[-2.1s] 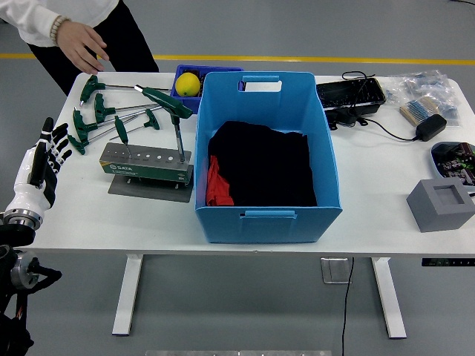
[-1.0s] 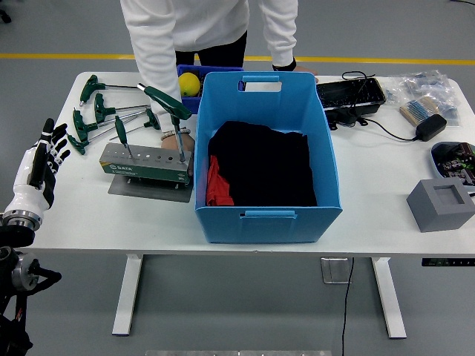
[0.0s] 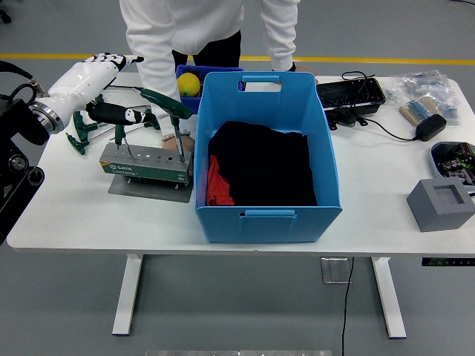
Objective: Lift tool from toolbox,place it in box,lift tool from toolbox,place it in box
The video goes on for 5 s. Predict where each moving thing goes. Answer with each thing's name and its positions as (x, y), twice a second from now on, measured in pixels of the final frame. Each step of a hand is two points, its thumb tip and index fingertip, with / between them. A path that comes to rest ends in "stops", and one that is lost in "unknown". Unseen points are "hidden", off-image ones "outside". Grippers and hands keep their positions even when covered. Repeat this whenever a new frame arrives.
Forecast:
large green T-handle hex key: (170, 116) (170, 116) (170, 117) (170, 118) (171, 119) (172, 119) (173, 116) (174, 109) (176, 101) (178, 99) (180, 93)
grey and green metal tool rack: (148, 171) (148, 171) (148, 171) (148, 171) (148, 171) (148, 171) (148, 171) (149, 171) (153, 172) (158, 174) (157, 173)
white and black robot hand: (155, 117)/(143, 59) (184, 143)/(193, 82) (180, 140)/(187, 90) (181, 143)/(181, 103) (182, 146)/(176, 105) (183, 143)/(176, 104) (186, 137)/(175, 100) (190, 127)/(175, 91) (195, 113)/(176, 82) (198, 102)/(179, 78) (198, 97)/(181, 71)
human hand with bead bracelet on the left: (193, 159)/(189, 173) (193, 159)/(189, 173) (193, 159)/(189, 173) (193, 159)/(189, 173) (193, 159)/(189, 173) (193, 159)/(189, 173) (193, 159)/(189, 173) (193, 159)/(189, 173) (194, 156)/(189, 170) (194, 149)/(187, 162) (194, 143)/(186, 156)
human hand with black watch on the right: (294, 79)/(316, 81) (294, 79)/(316, 81) (294, 79)/(316, 81) (294, 79)/(316, 81) (294, 79)/(316, 81) (294, 79)/(316, 81) (294, 79)/(316, 81) (294, 79)/(316, 81) (294, 79)/(316, 81) (292, 74)/(315, 77) (277, 58)/(300, 66)

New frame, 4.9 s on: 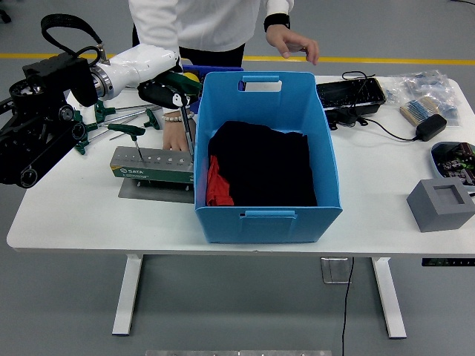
large green T-handle hex key: (180, 96) (182, 81) (186, 54) (235, 51) (253, 103) (257, 126) (267, 148) (248, 166) stops
white and black robot hand: (197, 100)/(180, 74) (200, 85)/(184, 56) (198, 59)/(189, 24) (255, 56)/(240, 20) (273, 106)/(262, 75) (271, 129)/(264, 100) (280, 144)/(281, 115) (286, 136)/(291, 110) (277, 122)/(282, 96) (223, 95)/(220, 69) (184, 143)/(180, 121)
human hand with bead bracelet on the left: (194, 143)/(186, 156) (194, 143)/(187, 155) (196, 142)/(189, 154) (164, 146)/(144, 151) (163, 149)/(147, 154) (169, 150)/(153, 154) (171, 149)/(154, 154) (171, 149)/(154, 154) (171, 149)/(156, 154) stops
human hand with black watch on the right: (286, 56)/(312, 62) (237, 65)/(254, 80) (217, 68)/(232, 88) (218, 68)/(231, 88) (218, 68)/(231, 88) (221, 66)/(234, 84) (229, 65)/(246, 79) (273, 75)/(298, 71) (267, 79)/(287, 80) (261, 83)/(279, 87) (261, 83)/(279, 87)

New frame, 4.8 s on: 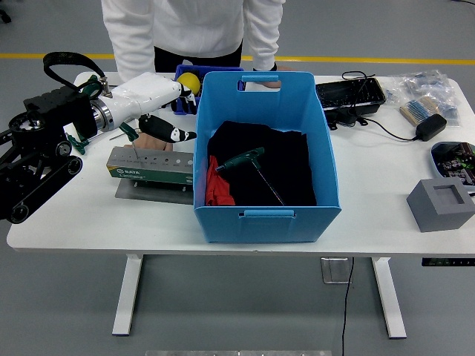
small green T-handle hex key: (131, 140) (130, 143) (130, 144) (130, 146) (130, 147) (130, 147) (130, 147) (131, 148) (134, 141) (137, 131) (147, 108)
white and black robot hand: (196, 135)/(194, 111) (167, 154)/(160, 135) (155, 165)/(148, 147) (153, 168)/(142, 151) (151, 170)/(138, 155) (150, 170)/(134, 156) (151, 169)/(132, 155) (152, 169)/(131, 154) (157, 160)/(133, 144) (154, 150)/(132, 131) (167, 124)/(139, 106)
human hand with bead bracelet on the left: (171, 151)/(158, 156) (170, 154)/(158, 158) (170, 154)/(158, 158) (170, 154)/(158, 158) (169, 154)/(157, 158) (166, 154)/(151, 158) (163, 155)/(147, 159) (161, 156)/(147, 159) (162, 155)/(149, 159) (158, 156)/(146, 160) (153, 155)/(142, 160)

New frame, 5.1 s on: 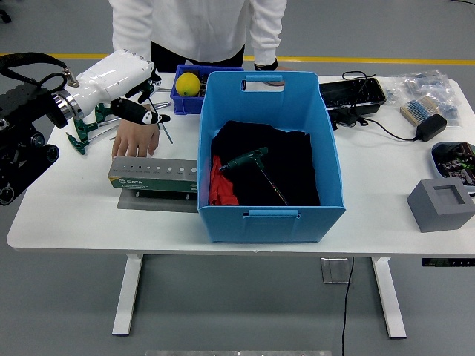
small green T-handle hex key: (150, 103) (171, 80) (211, 102) (246, 138) (275, 154) (279, 159) (271, 176) stops
white and black robot hand: (170, 118)/(141, 101) (191, 92)/(157, 77) (227, 107)/(193, 93) (256, 147)/(234, 136) (277, 177)/(271, 153) (271, 182)/(270, 150) (249, 176)/(249, 142) (219, 121)/(216, 97) (141, 87)/(138, 82) (79, 100)/(76, 96) (86, 112)/(83, 108)
human hand with bead bracelet on the left: (151, 154)/(141, 160) (136, 130)/(120, 142) (90, 54)/(73, 57) outside outside outside outside outside outside outside outside
human hand with black watch on the right: (266, 82)/(284, 85) (269, 70)/(282, 75) (256, 74)/(267, 85) (205, 47)/(219, 64) (105, 36)/(115, 43) outside outside outside outside outside outside

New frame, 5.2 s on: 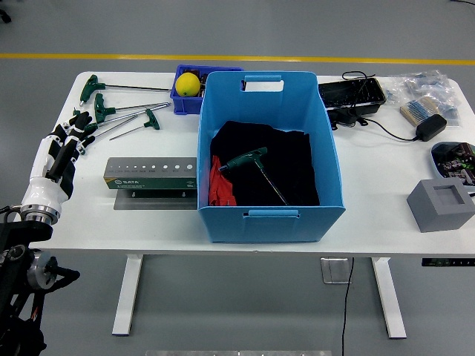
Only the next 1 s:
white and black robot hand: (88, 116)/(86, 113) (97, 116)/(112, 116) (62, 106)/(77, 104)

